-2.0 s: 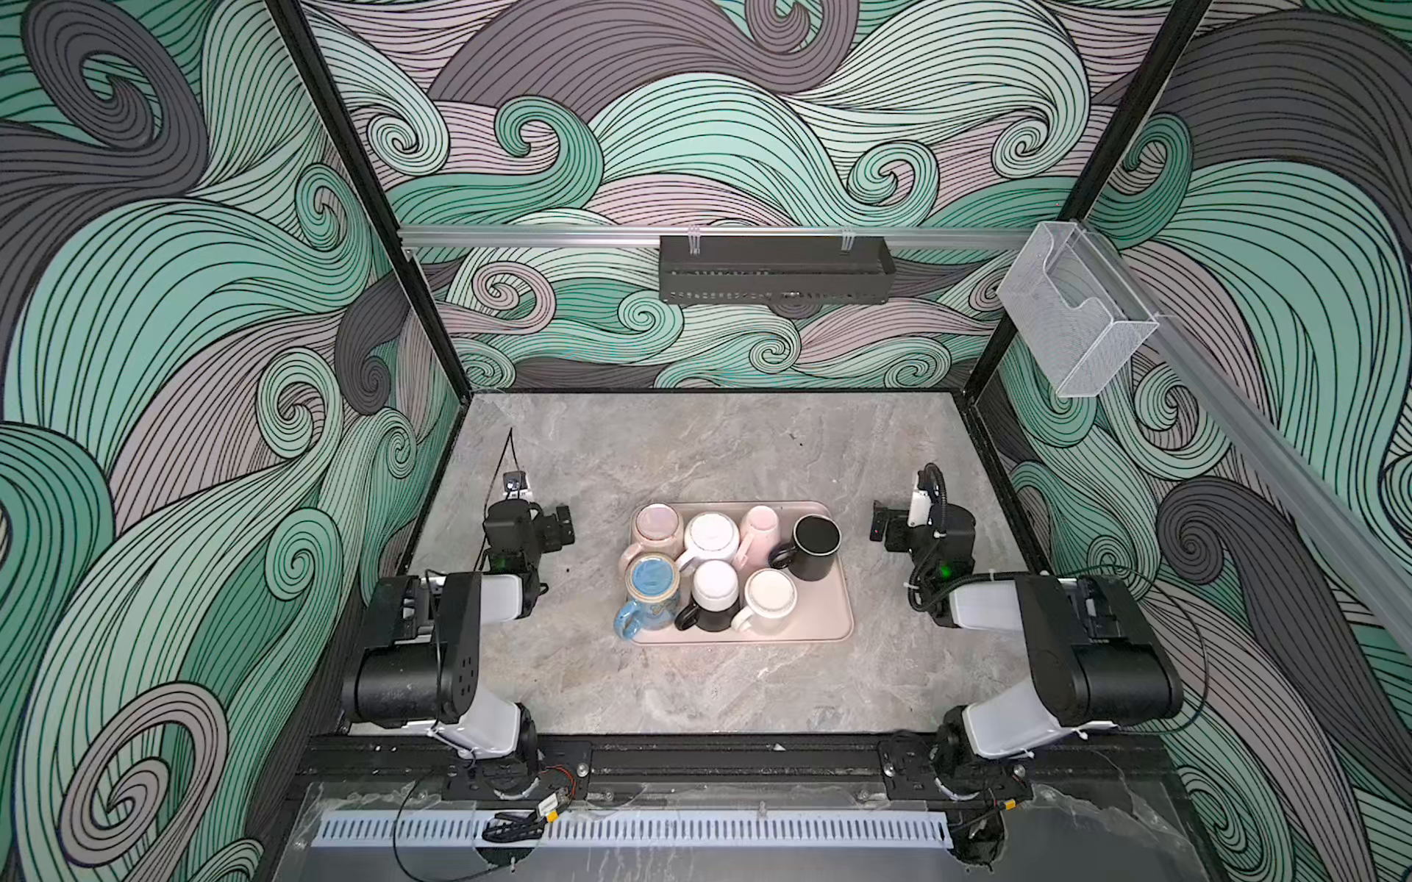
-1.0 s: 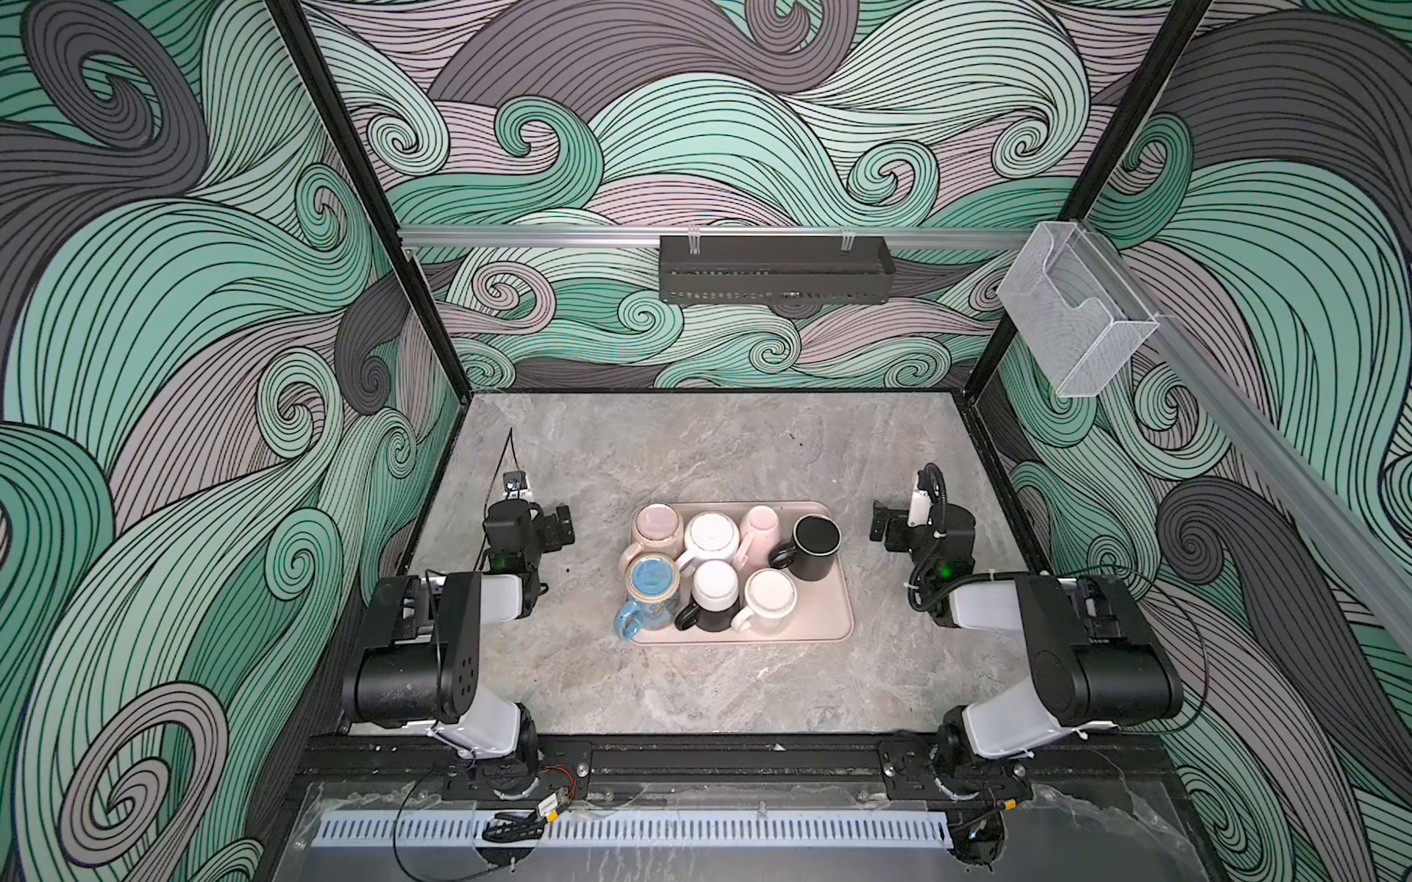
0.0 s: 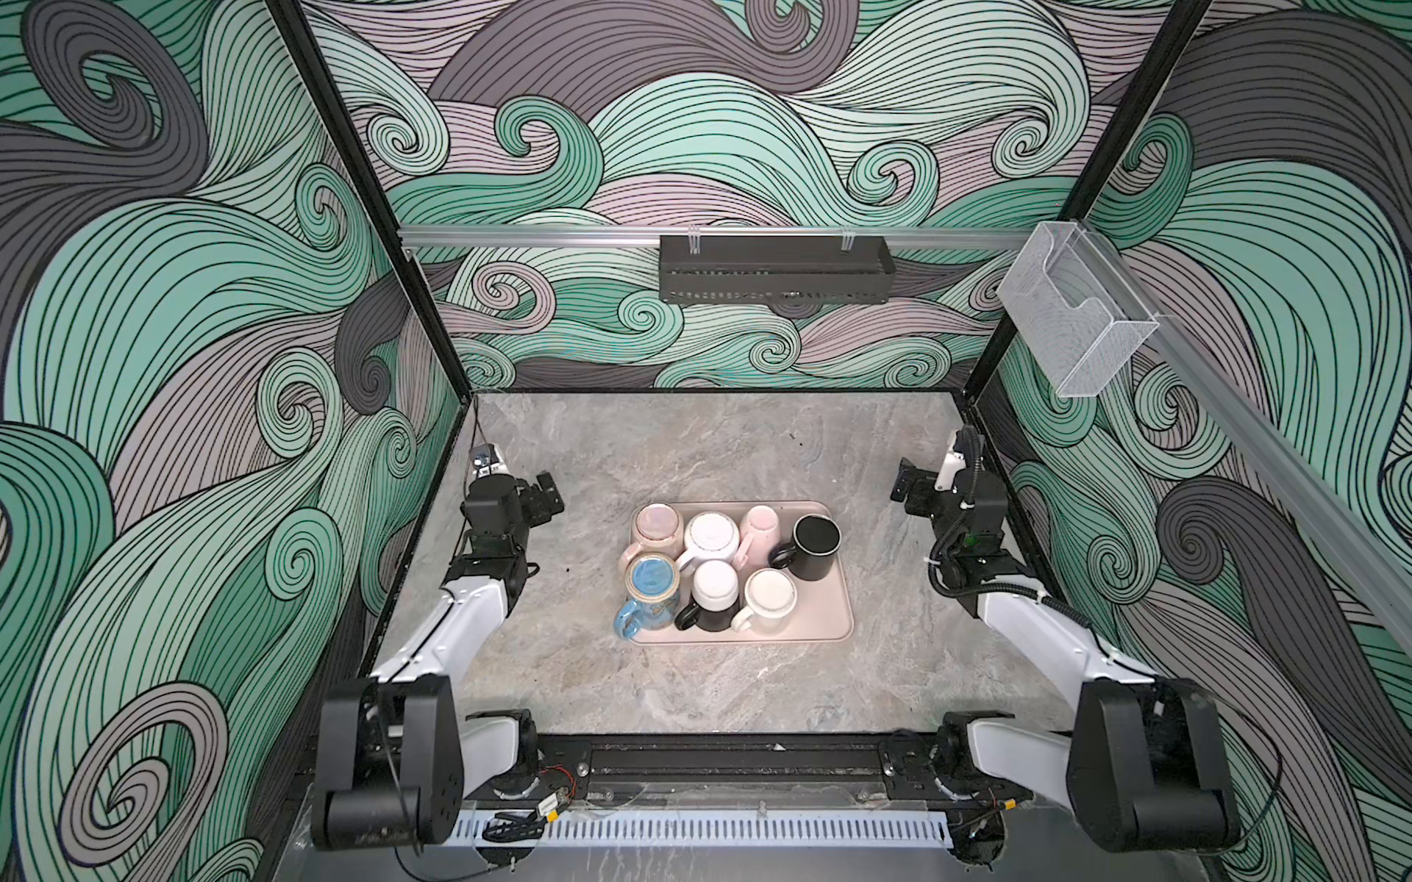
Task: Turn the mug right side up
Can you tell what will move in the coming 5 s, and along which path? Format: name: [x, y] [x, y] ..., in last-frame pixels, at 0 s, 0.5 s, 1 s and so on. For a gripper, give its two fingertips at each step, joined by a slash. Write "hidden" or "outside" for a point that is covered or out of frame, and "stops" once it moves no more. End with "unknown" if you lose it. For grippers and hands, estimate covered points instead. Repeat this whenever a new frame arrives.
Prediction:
blue butterfly mug: [649, 593] [649, 593] [649, 593] [649, 593] [649, 593] [651, 591] hidden hidden [649, 584] [657, 555] [686, 506]
robot's left gripper: [492, 494]/[545, 475] [601, 527]/[649, 522] [604, 601]/[656, 608] [608, 613]/[651, 620] [619, 612]/[652, 617] [621, 619]/[647, 624] [629, 617]/[647, 621] [636, 616]/[647, 618] [634, 612]/[644, 614] [637, 595]/[648, 599] [661, 541]/[672, 544]
robot's right gripper: [901, 462]/[956, 471] [831, 487]/[882, 485] [822, 495]/[873, 487] [822, 496]/[872, 487] [821, 497]/[870, 488] [820, 498]/[868, 489] [819, 499]/[866, 490] [818, 499]/[864, 490] [814, 500]/[852, 493] [794, 500]/[828, 494] [785, 490]/[814, 485]

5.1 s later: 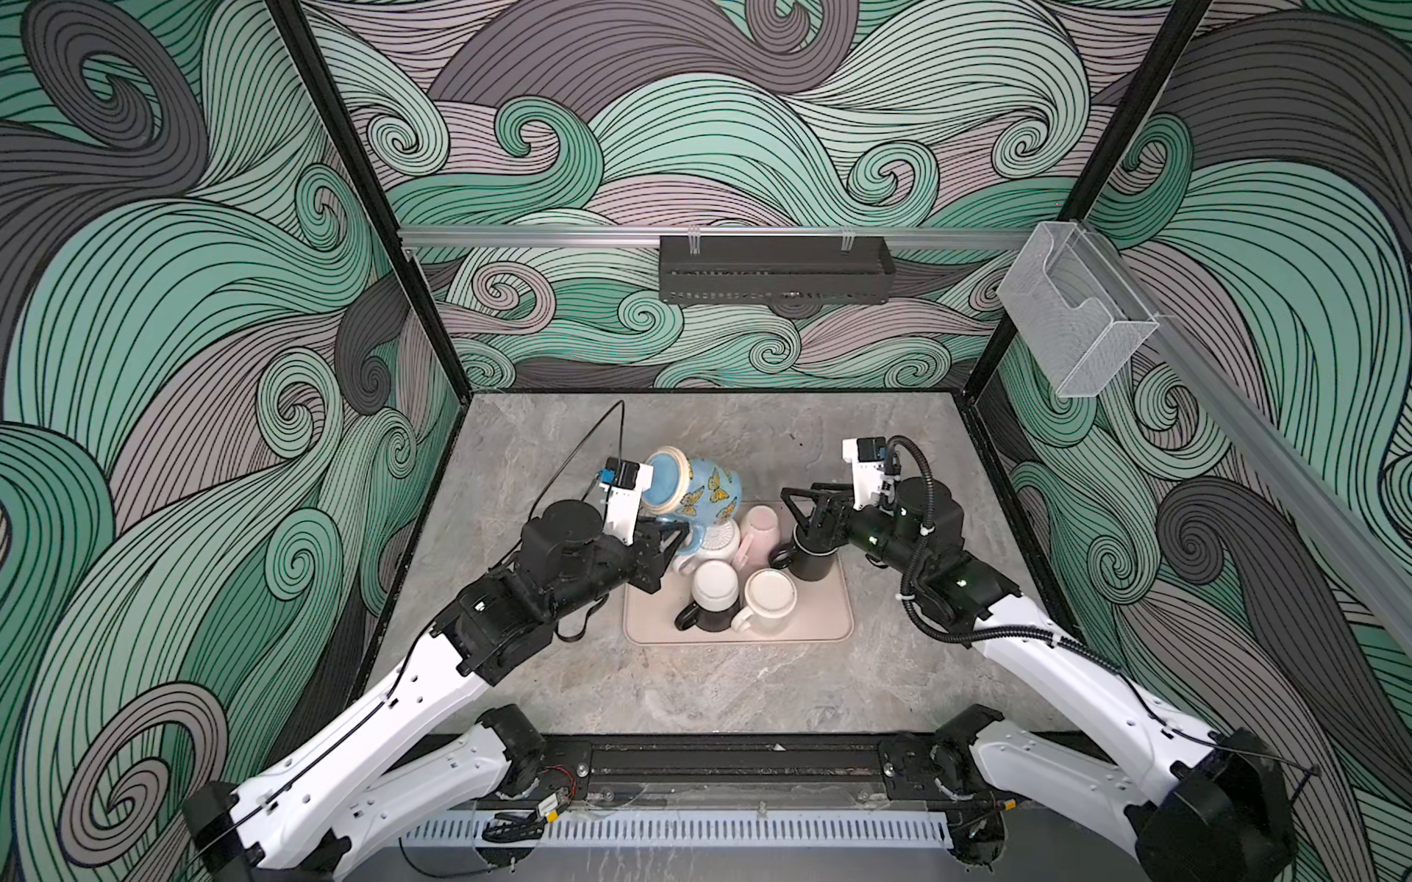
blue butterfly mug: [695, 492] [691, 423] [713, 408] [723, 422] [729, 428] [733, 427] [735, 423] [733, 421] [745, 430] [805, 403] [853, 407]
robot's left gripper: [677, 522]/[687, 525] [688, 456]/[693, 456] [714, 441]/[715, 438] [724, 458]/[726, 456] [726, 464]/[729, 462] [731, 465]/[733, 463] [738, 464]/[741, 463] [736, 462]/[751, 460] [663, 474]/[700, 466] [648, 496]/[689, 493] [648, 501]/[689, 498]
robot's right gripper: [782, 493]/[808, 488] [786, 499]/[805, 492] [780, 485]/[788, 480] [770, 459]/[772, 459] [753, 462]/[754, 465] [745, 458]/[745, 461] [742, 453]/[741, 455] [741, 450]/[740, 452] [750, 456]/[751, 458] [811, 425]/[818, 426] [851, 436]/[861, 435]

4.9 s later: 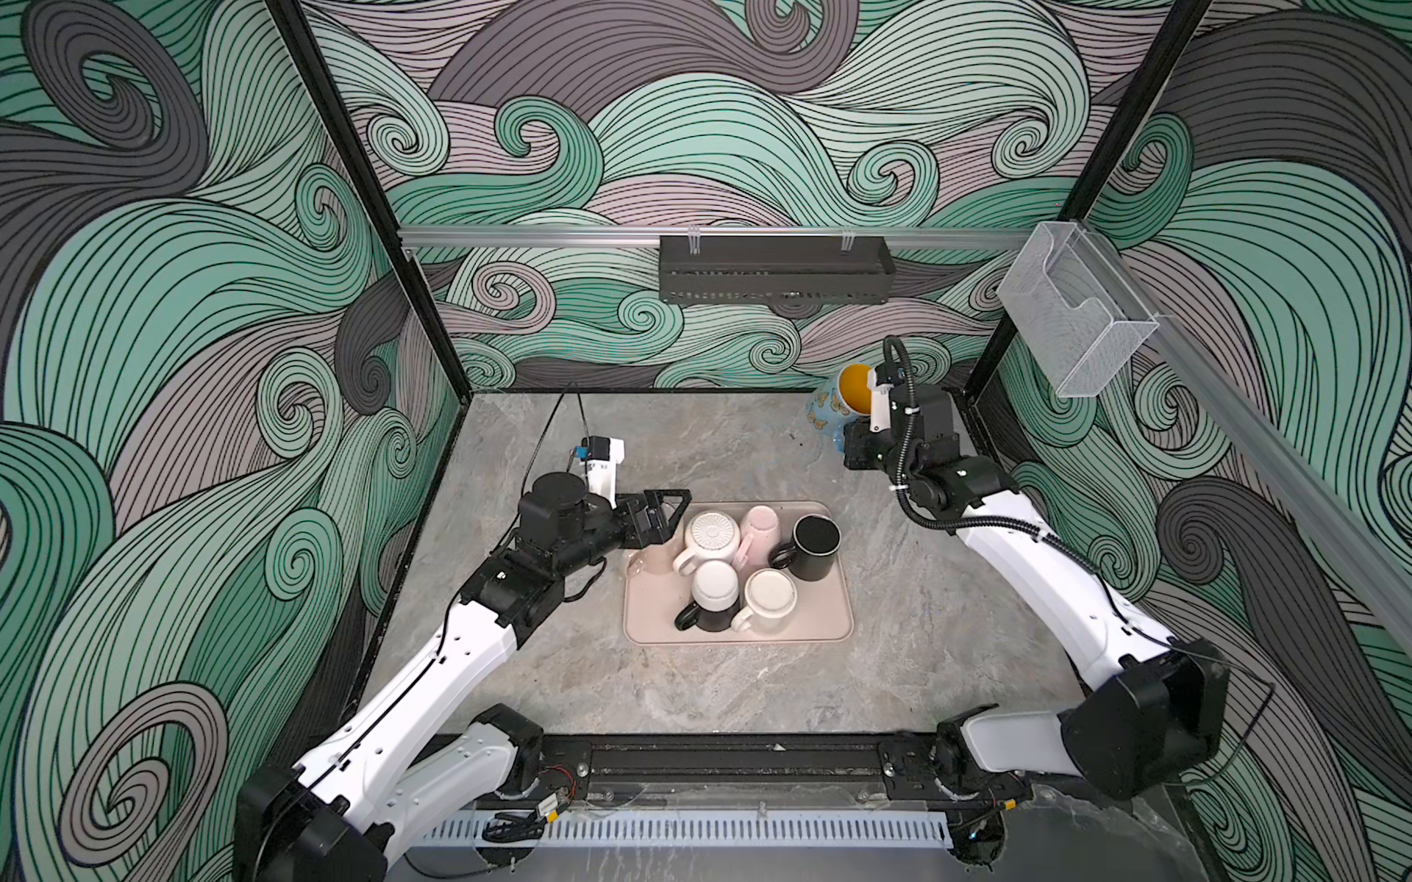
blue butterfly mug: [849, 401] [865, 432] [868, 446] [864, 452] [863, 454] stops
robot's left gripper: [648, 499]/[689, 496] [648, 502]/[689, 500] [650, 505]/[691, 502] [651, 506]/[692, 503] [651, 507]/[693, 503] [652, 509]/[693, 505] [651, 511]/[692, 507] [650, 515]/[692, 511] [650, 515]/[692, 512] [639, 519]/[684, 518] [627, 535]/[673, 533]
robot's right gripper: [848, 428]/[857, 428] [862, 458]/[871, 457] [865, 470]/[874, 470] [860, 476]/[868, 476] [860, 476]/[868, 476] [861, 477]/[870, 477] [860, 483]/[868, 483] [855, 480]/[871, 480] [857, 469]/[886, 469] [813, 507]/[844, 496] [732, 528]/[759, 507]

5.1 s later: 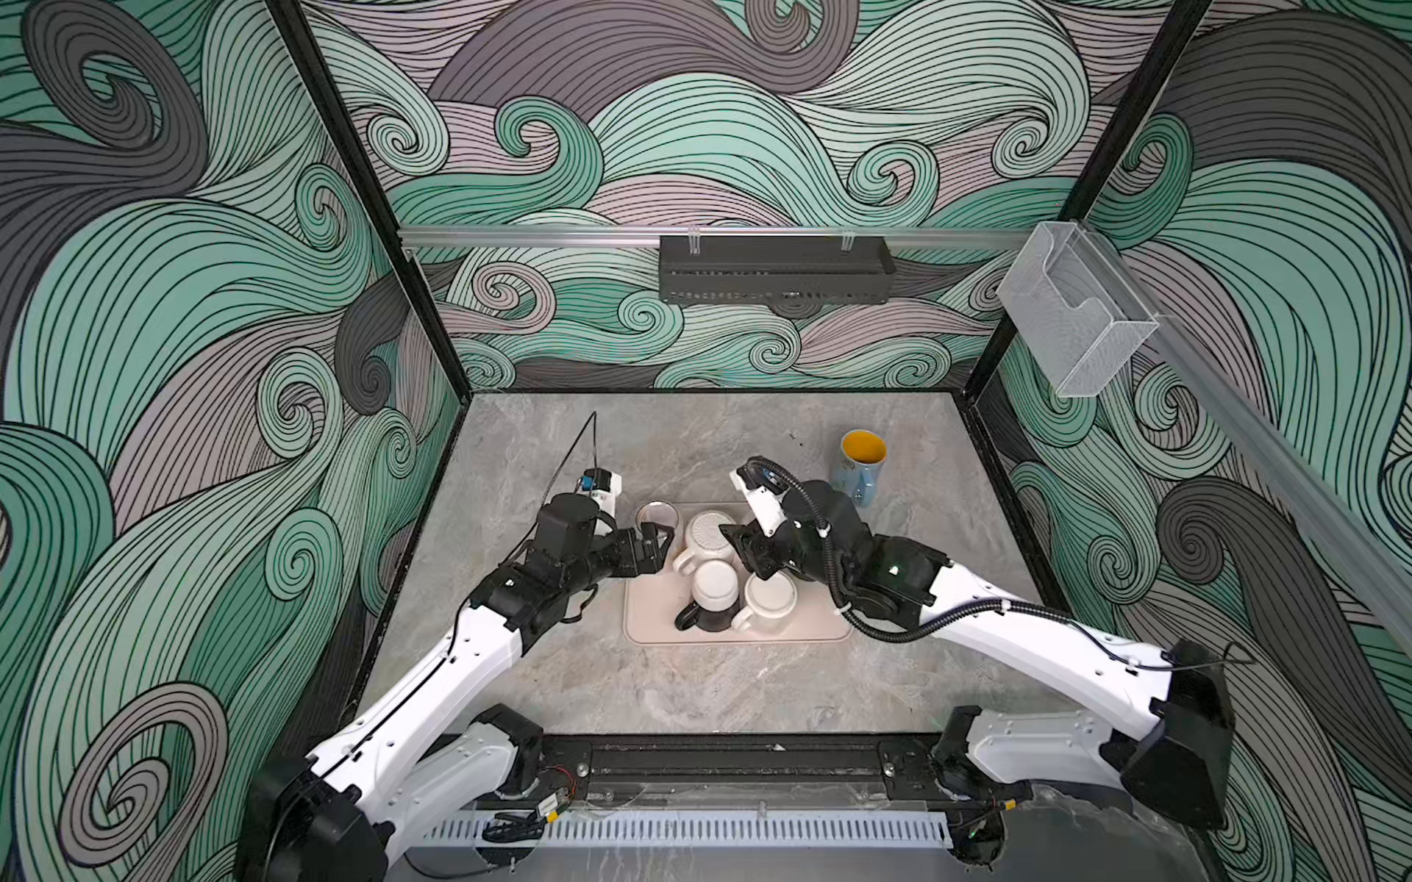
iridescent pink mug: [655, 536] [655, 536] [655, 536] [655, 536] [656, 535] [659, 530] [660, 527] [660, 525] [660, 523] [657, 520] [646, 485]
robot's left gripper: [625, 536]/[672, 534] [624, 546]/[670, 544] [629, 552]/[668, 550] [625, 554]/[660, 554] [627, 560]/[658, 562] [631, 552]/[656, 556] [629, 549]/[653, 554] [633, 543]/[653, 547] [636, 542]/[651, 545] [639, 540]/[649, 542] [633, 518]/[643, 519]

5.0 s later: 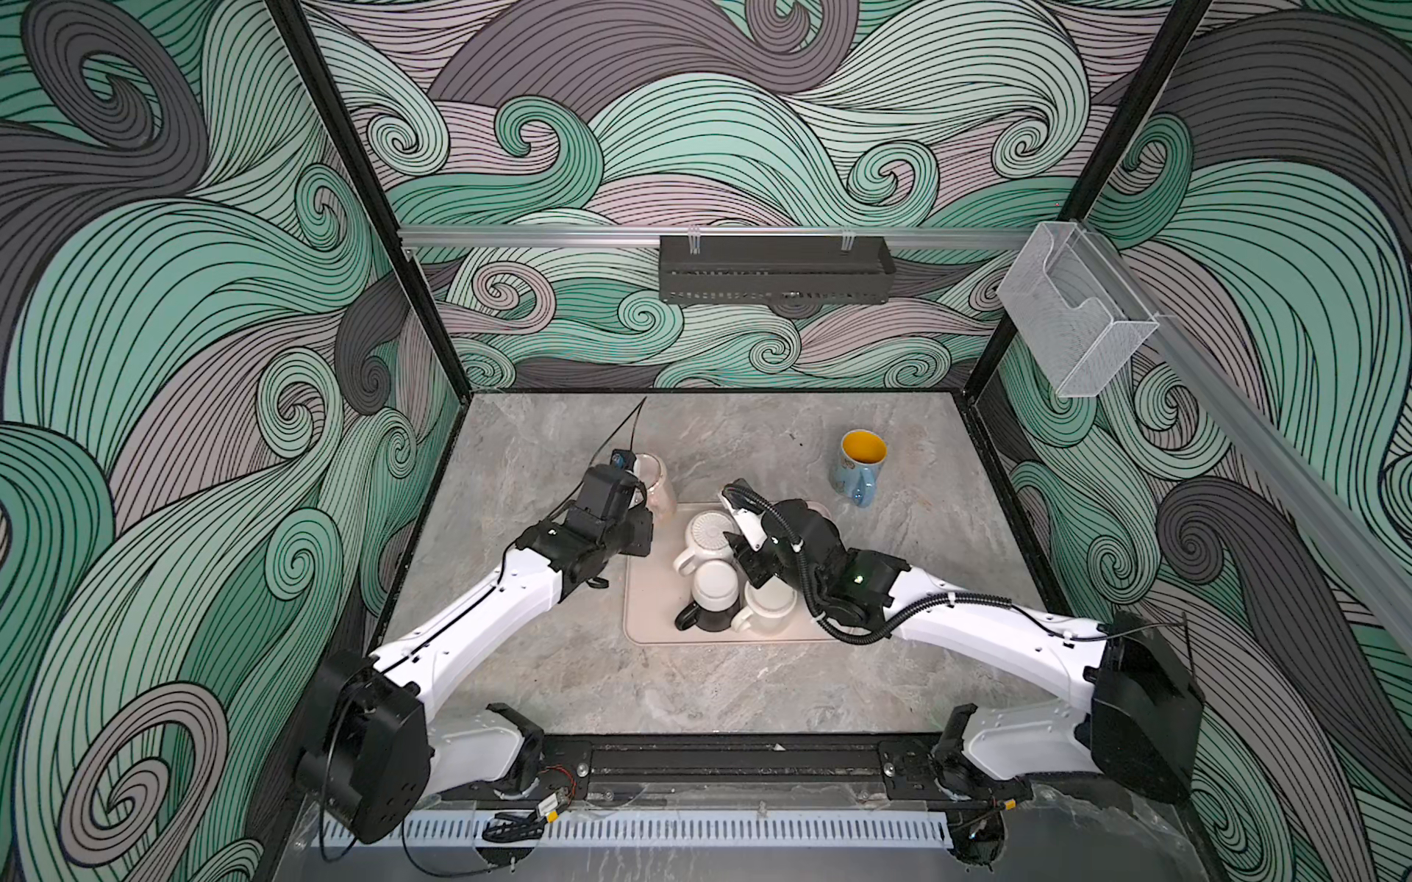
iridescent pink mug: [646, 485] [642, 459] [675, 439] [693, 432] [703, 428] [711, 426] [711, 421] [704, 414] [700, 411] [703, 407] [716, 404]
robot's left gripper: [633, 518]/[643, 519] [629, 490]/[640, 491] [663, 471]/[670, 471] [679, 462]/[684, 464] [692, 461]/[696, 461] [700, 461]/[703, 461] [705, 456]/[706, 456] [700, 451]/[702, 451] [701, 451]/[703, 451] [700, 448]/[702, 447] [661, 470]/[693, 471]
robot's right gripper: [725, 535]/[743, 519] [736, 528]/[756, 514] [774, 499]/[793, 493] [766, 487]/[776, 485] [753, 490]/[754, 484] [738, 482]/[737, 478] [726, 461]/[723, 459] [715, 444]/[711, 443] [708, 443]/[705, 443] [701, 440]/[700, 441] [715, 425]/[714, 426]

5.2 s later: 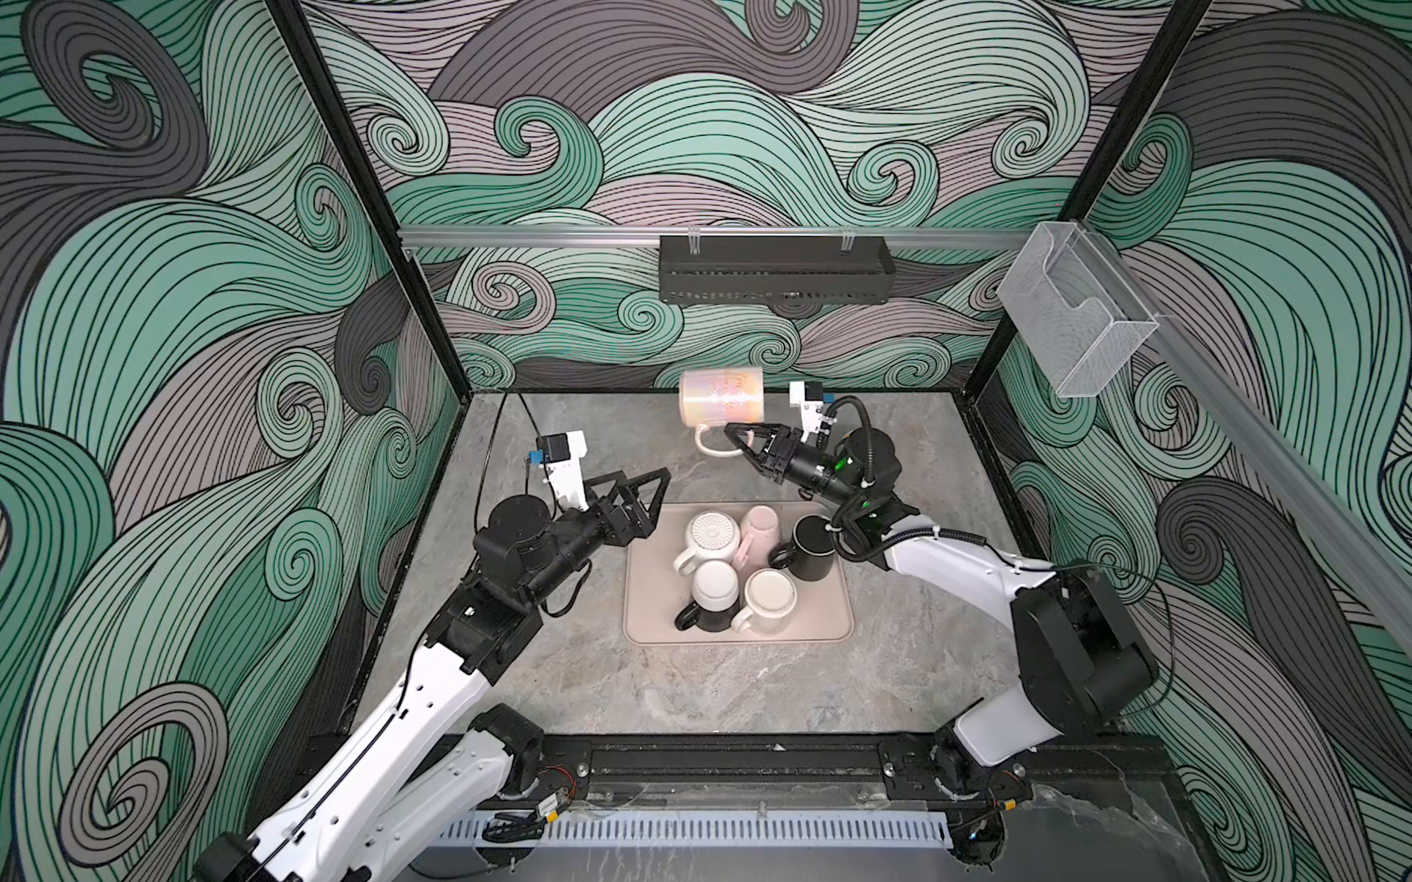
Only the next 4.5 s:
iridescent pink mug: [721, 404] [768, 392] [785, 417] [791, 435] [804, 437] [813, 444] stops
robot's left gripper: [625, 475]/[667, 473] [633, 496]/[677, 498] [640, 501]/[683, 504] [641, 502]/[684, 505] [641, 504]/[687, 507] [639, 507]/[685, 509] [640, 507]/[686, 509] [642, 508]/[688, 509] stops
robot's right gripper: [727, 428]/[728, 430] [769, 420]/[776, 422] [788, 442]/[798, 442] [793, 459]/[802, 458] [802, 457]/[811, 457] [805, 465]/[814, 465] [811, 470]/[819, 471] stops

